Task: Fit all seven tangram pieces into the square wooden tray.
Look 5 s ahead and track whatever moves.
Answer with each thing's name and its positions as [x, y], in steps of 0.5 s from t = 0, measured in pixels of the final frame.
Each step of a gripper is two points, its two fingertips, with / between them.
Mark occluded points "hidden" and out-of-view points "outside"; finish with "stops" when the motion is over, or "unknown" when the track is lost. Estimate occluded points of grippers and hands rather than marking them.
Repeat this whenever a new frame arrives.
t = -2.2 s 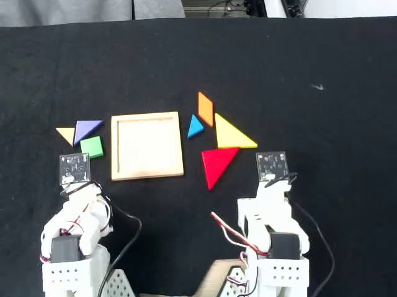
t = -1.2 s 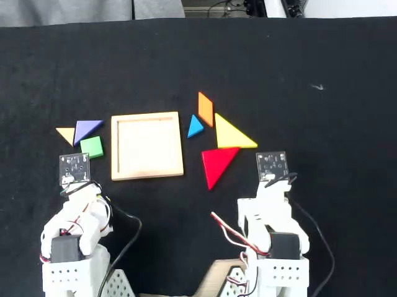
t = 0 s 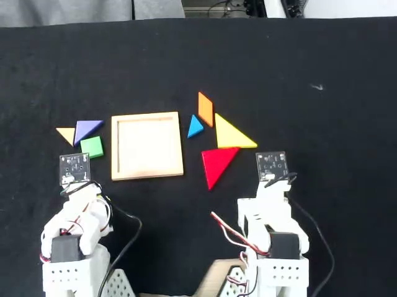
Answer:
left gripper: [89, 194]/[93, 194] [89, 194]/[93, 194] [87, 176]/[91, 176] [74, 150]/[79, 150] [72, 139]/[81, 139] [82, 136]/[96, 136] [85, 139]/[101, 137] [88, 141]/[105, 138] [91, 144]/[110, 139] stops
right gripper: [264, 191]/[268, 191] [264, 191]/[268, 191] [261, 170]/[267, 169] [260, 154]/[268, 153] [266, 152]/[275, 152] [275, 150]/[285, 150] [254, 145]/[264, 143] [233, 140]/[243, 136] [212, 135]/[222, 129] [212, 135]/[220, 131] [216, 130]/[223, 125]

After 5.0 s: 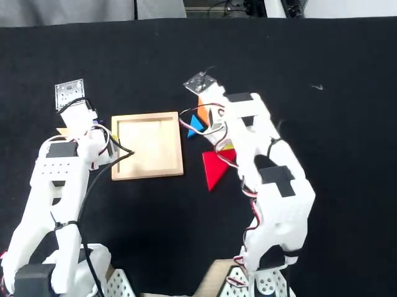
large yellow triangle: [234, 136] [256, 136] [270, 136] hidden hidden hidden [271, 137] [268, 137] [271, 136] [277, 136] [282, 137]
right gripper: [216, 130]/[223, 125] [242, 127]/[249, 124] [257, 127]/[267, 124] [250, 131]/[262, 126] [251, 130]/[263, 125] [251, 129]/[263, 124] [251, 129]/[264, 124] [249, 131]/[264, 124] [255, 136]/[274, 125] [264, 139]/[285, 128] [271, 140]/[291, 129]

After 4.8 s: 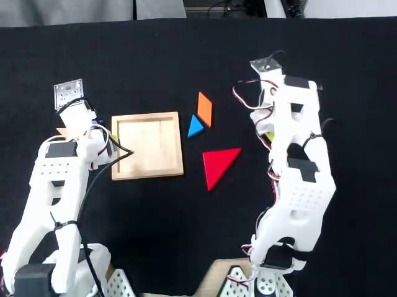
large yellow triangle: [280, 137] [283, 138] [278, 132] [248, 130] [188, 134] [158, 146] [146, 155] [146, 163] [146, 163] [146, 158] [147, 157]
left gripper: [90, 144]/[109, 139] [90, 144]/[109, 139] [89, 144]/[108, 139] [75, 156]/[93, 149] [46, 186]/[59, 178] [42, 195]/[54, 186] stops
right gripper: [269, 140]/[290, 129] [274, 140]/[293, 131] [268, 134]/[288, 126] [241, 134]/[257, 123] [184, 142]/[193, 124] [157, 154]/[160, 133] [147, 163]/[146, 141] [147, 171]/[144, 149] [147, 171]/[144, 148] [146, 152]/[145, 137] [148, 142]/[152, 134]

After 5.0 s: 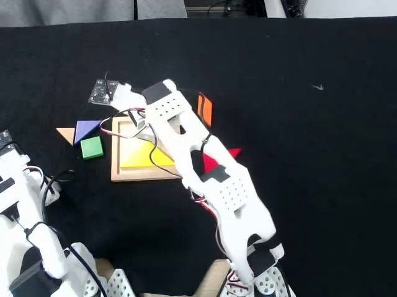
left gripper: [43, 196]/[55, 187] [44, 196]/[55, 187] [44, 195]/[56, 187] [45, 195]/[56, 186] [45, 195]/[56, 186] [45, 195]/[57, 186] [41, 152]/[57, 147] [55, 136]/[71, 137] [66, 124]/[85, 128] [71, 118]/[91, 124] [73, 121]/[89, 130]
right gripper: [148, 142]/[152, 134] [150, 144]/[154, 137] [156, 134]/[160, 126] [191, 110]/[197, 101] [226, 147]/[233, 135] [225, 162]/[234, 150] [226, 164]/[234, 150] [217, 163]/[228, 151] [212, 162]/[224, 151] stops

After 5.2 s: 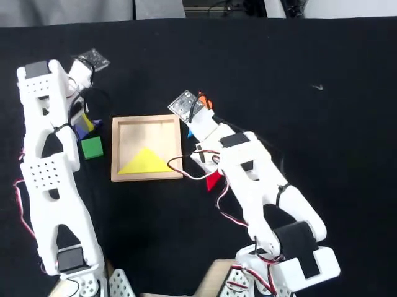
purple triangle: [86, 130] [86, 129] [85, 125] [81, 117] [85, 116] [99, 102] [119, 110] [141, 123] [158, 133] stops
left gripper: [74, 123]/[89, 132] [76, 123]/[88, 134] [76, 119]/[87, 130] [73, 111]/[84, 122] [77, 109]/[87, 120] [93, 96]/[101, 108] [115, 102]/[120, 115] [139, 114]/[140, 128] [158, 124]/[156, 139] [158, 124]/[157, 143] [158, 124]/[159, 146]
right gripper: [210, 161]/[222, 150] [210, 161]/[222, 150] [211, 160]/[224, 149] [217, 155]/[230, 145] [219, 154]/[232, 144] [226, 147]/[240, 139] [237, 142]/[252, 136] [249, 138]/[266, 134] [259, 134]/[276, 132] stops

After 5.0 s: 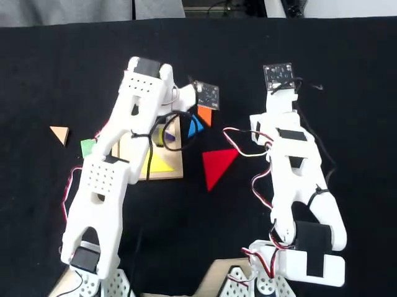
purple triangle: [159, 133] [158, 133] [158, 131] [159, 129] [160, 131] [161, 133] [161, 134] [161, 134] [162, 133] [164, 131] [167, 126]
left gripper: [158, 124]/[159, 146] [148, 121]/[148, 138] [149, 116]/[150, 127] [152, 112]/[155, 118] [157, 112]/[160, 117] [162, 111]/[165, 116] [159, 117]/[162, 122] [156, 124]/[158, 129] [152, 131]/[155, 136] [153, 136]/[156, 141] [159, 132]/[161, 137]

